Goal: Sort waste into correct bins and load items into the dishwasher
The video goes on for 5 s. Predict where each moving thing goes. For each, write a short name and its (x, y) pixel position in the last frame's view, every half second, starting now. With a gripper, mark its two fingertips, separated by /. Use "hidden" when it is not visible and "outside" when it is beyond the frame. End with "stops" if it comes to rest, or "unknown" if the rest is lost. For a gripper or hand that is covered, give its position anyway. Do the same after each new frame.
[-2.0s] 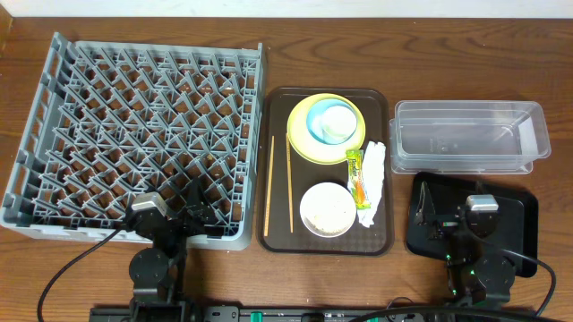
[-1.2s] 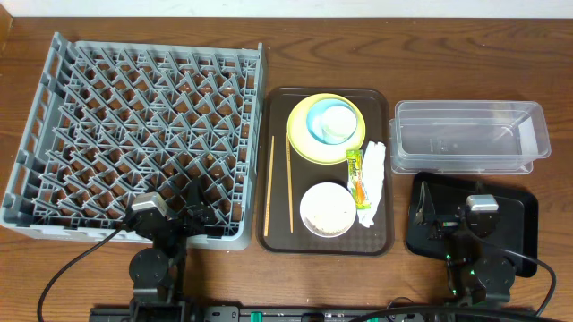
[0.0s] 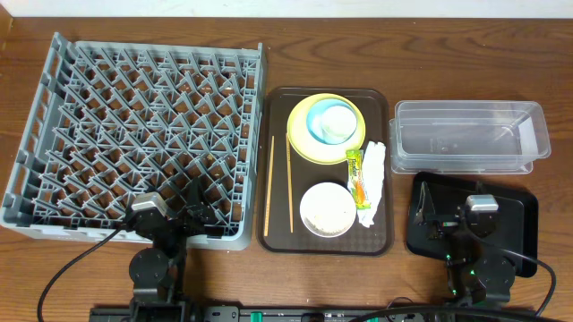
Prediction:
left gripper: (150, 183)/(196, 179) (150, 183)/(196, 179) (150, 183)/(196, 179) (150, 183)/(196, 179) (150, 183)/(196, 179) (151, 183)/(196, 179) (156, 183)/(201, 179) (179, 177)/(217, 177) (212, 162)/(238, 170) (245, 146)/(260, 162) (268, 140)/(277, 159)

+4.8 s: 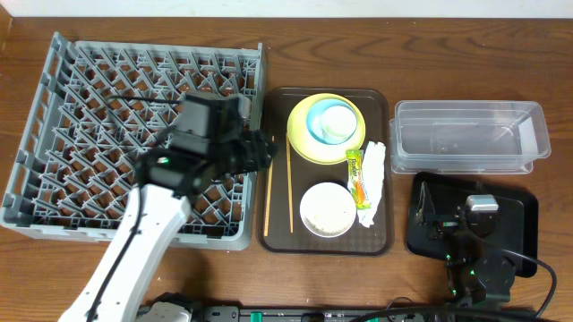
wooden chopstick: (289, 183) (289, 183) (289, 183) (289, 183) (290, 183) (283, 167) (248, 156) (232, 156) (238, 156) (244, 157) (244, 161)
left gripper: (265, 136)/(272, 157) (272, 147)/(283, 161) (280, 158)/(295, 164) (283, 164)/(299, 166) (286, 165)/(296, 166) (281, 151)/(287, 151) (247, 140)/(252, 140) (229, 138)/(236, 138) (234, 137)/(243, 138) (240, 140)/(252, 141) (254, 155)/(270, 157)

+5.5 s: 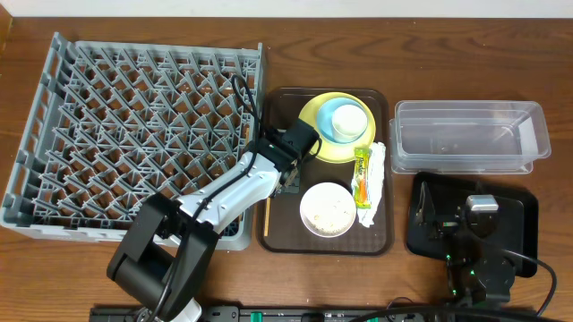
wooden chopstick: (269, 186) (269, 186) (269, 186) (269, 186) (273, 186) (278, 187) (282, 187) (283, 172) (264, 147) (250, 151) (239, 159)
left gripper: (268, 170)/(288, 173) (268, 171)/(288, 173) (268, 171)/(288, 173) (269, 172)/(288, 175) (273, 173)/(287, 175) (278, 174)/(287, 175) (281, 175)/(287, 175) (281, 159)/(286, 159) (262, 134)/(268, 134) (248, 136)/(254, 136) (236, 136)/(245, 137)

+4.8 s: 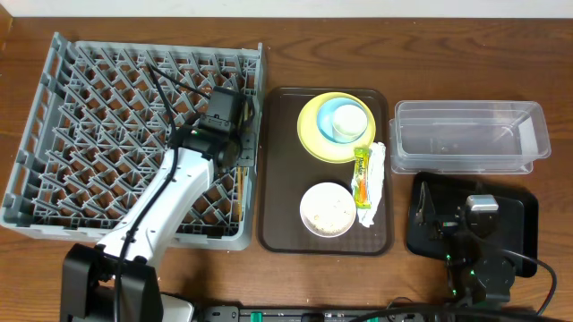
wooden chopstick: (242, 154) (236, 165) stops
black tray: (472, 224) (472, 224) (472, 224) (472, 224) (472, 224) (472, 224) (474, 224) (464, 213) (457, 207) stops
left gripper: (239, 138)/(245, 138) (229, 133)/(242, 135) (208, 125)/(224, 131) (202, 136)/(218, 141) stops
right gripper: (424, 182)/(479, 182) (424, 181)/(480, 181) (417, 183)/(474, 175) (433, 174)/(426, 134) (437, 204)/(441, 172) (414, 215)/(433, 207) (406, 209)/(426, 204) (398, 209)/(417, 204) (383, 204)/(398, 192) (349, 202)/(359, 184) (301, 220)/(315, 207)

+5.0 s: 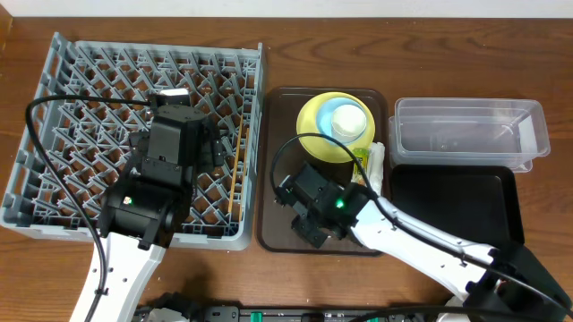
white bowl: hidden (328, 205) (328, 200) (367, 192) (425, 187) (434, 196) (442, 198) (451, 190) (457, 180) (459, 176) (459, 175)
rice and food scraps: hidden hidden hidden hidden (437, 192) (438, 204) (445, 207) (455, 206) (456, 210) (454, 214) (454, 215)
right gripper: (301, 220)/(315, 207) (305, 218)/(311, 212) (302, 209)/(307, 205) (341, 196)/(346, 191) (403, 185)/(406, 179) (421, 187)/(423, 183) (440, 189)/(443, 185) (452, 184)/(456, 179) (460, 177)/(464, 172) stops

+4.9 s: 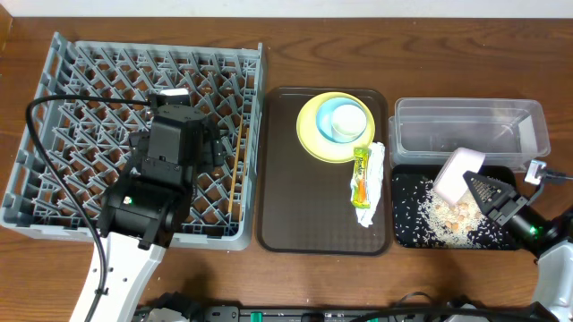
white bowl: (459, 175) (460, 173) (460, 173) (460, 174) (451, 174) (419, 172) (377, 182) (334, 191) (309, 197) stops
right gripper: (464, 176)/(467, 172) (466, 174)/(470, 169) (468, 172)/(472, 167) (470, 171)/(473, 166) (452, 168)/(456, 163) (413, 165)/(417, 159) (379, 173)/(385, 166) (345, 181)/(354, 173) (344, 178)/(360, 171) (353, 184)/(373, 180) (357, 189)/(372, 186)

